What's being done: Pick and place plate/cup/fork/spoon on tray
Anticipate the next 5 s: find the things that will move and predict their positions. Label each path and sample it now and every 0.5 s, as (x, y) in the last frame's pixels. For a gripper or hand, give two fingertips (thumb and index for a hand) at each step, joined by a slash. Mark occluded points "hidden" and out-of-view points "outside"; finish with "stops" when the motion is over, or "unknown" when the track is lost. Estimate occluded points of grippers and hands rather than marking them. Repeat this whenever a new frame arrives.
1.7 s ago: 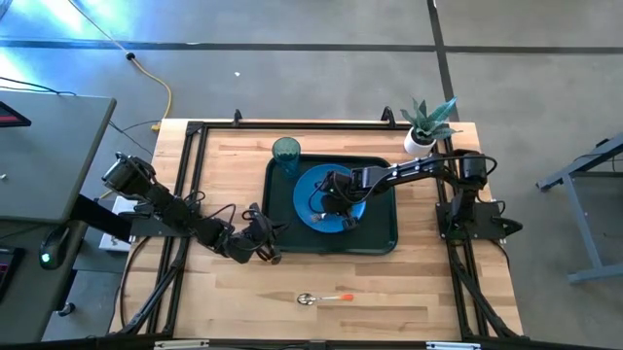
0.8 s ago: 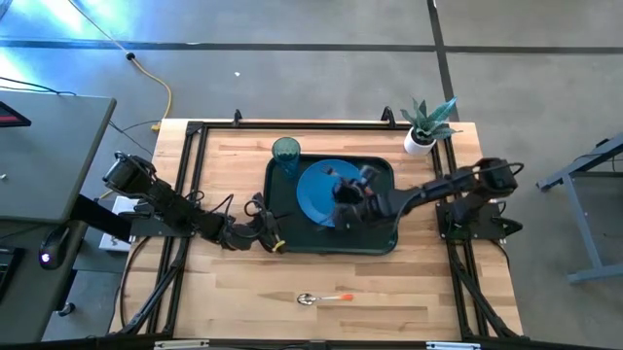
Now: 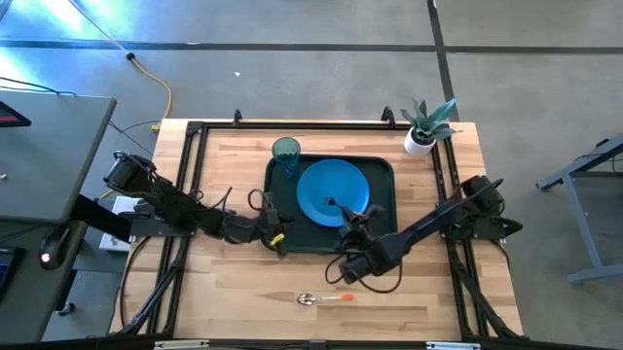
orange-handled fork: (346, 212) (340, 210) (335, 207) (329, 208) (313, 206) (291, 214) (283, 218) stops
robot's left gripper: (305, 217)/(305, 218) (310, 194)/(315, 202) (315, 193)/(316, 195) (315, 195)/(315, 195) (296, 191)/(296, 191) (277, 194)/(277, 194) (273, 194)/(273, 194) (275, 194)/(275, 194) (274, 182)/(275, 187) (267, 178)/(269, 185) (278, 214)/(279, 219)
robot's right gripper: (342, 208)/(342, 208) (336, 199)/(336, 199) (334, 201)/(334, 201) (328, 205)/(329, 203) (323, 210)/(330, 201) (307, 223)/(312, 212) (301, 233)/(305, 220) (304, 235)/(308, 223) (304, 235)/(308, 222) (312, 265)/(312, 252) (334, 302)/(332, 292)

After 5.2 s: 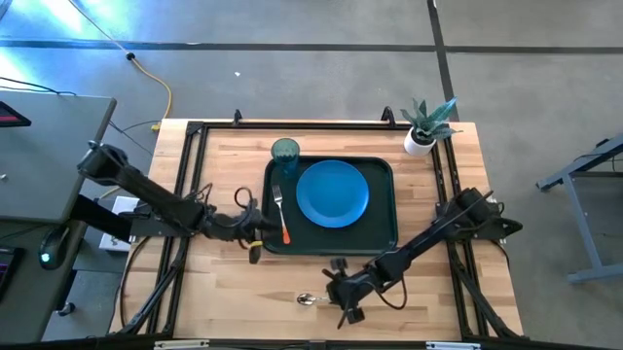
orange-handled spoon: (324, 298) (324, 298) (325, 279) (333, 227) (335, 202) (335, 199) (334, 197) (324, 201) (308, 208) (292, 215) (289, 217)
robot's left gripper: (283, 229)/(284, 233) (288, 230)/(290, 234) (289, 237)/(289, 240) (279, 209)/(281, 213) (306, 187)/(310, 197) (314, 185)/(318, 191) (318, 182)/(318, 183) (295, 175)/(295, 175) (284, 185)/(284, 185) (285, 193)/(285, 194) (284, 191)/(286, 194)
robot's right gripper: (330, 303)/(327, 293) (330, 298)/(328, 293) (326, 274)/(326, 274) (333, 225)/(333, 225) (336, 199)/(336, 199) (338, 199)/(338, 199) (337, 199)/(338, 199) (324, 215)/(329, 209) (319, 217)/(324, 210) stops

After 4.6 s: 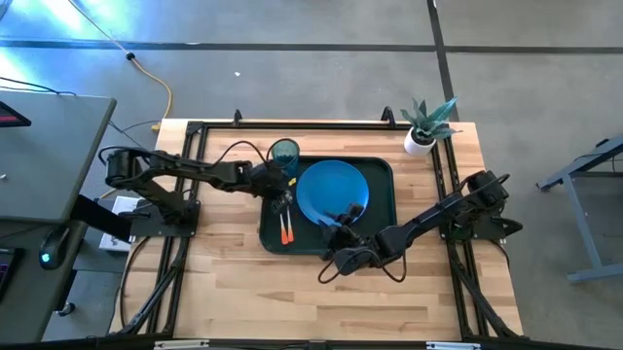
robot's left gripper: (284, 192)/(285, 194) (285, 192)/(287, 195) (285, 188)/(286, 191) (262, 188)/(263, 189) (253, 204)/(254, 204) (246, 205)/(246, 205) (245, 200)/(245, 200) (250, 202)/(250, 202) (249, 201)/(249, 201) (243, 200)/(243, 200) (232, 193)/(232, 193)
robot's right gripper: (319, 220)/(324, 212) (320, 221)/(324, 214) (309, 242)/(311, 234) (336, 219)/(336, 216) (368, 232)/(368, 232) (376, 228)/(376, 228) (376, 219)/(376, 219) (378, 223)/(378, 223) (384, 218)/(384, 218) stops

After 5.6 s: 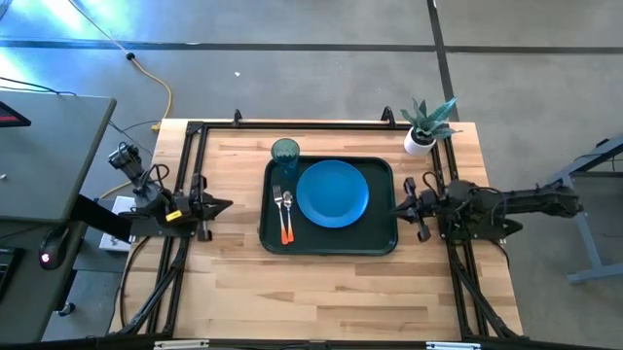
robot's left gripper: (232, 202)/(232, 202) (230, 195)/(230, 195) (233, 206)/(233, 206) (221, 205)/(221, 205) (229, 207)/(229, 207) (235, 197)/(235, 197) (231, 206)/(231, 206) (239, 193)/(239, 193) (245, 197)/(245, 197) stops

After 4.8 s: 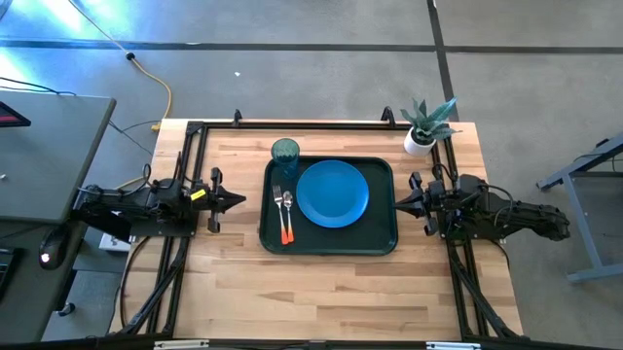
human hand: outside outside (1, 293)/(24, 280) (9, 274)/(35, 252) (19, 256)/(47, 233) (22, 252)/(49, 226) stops

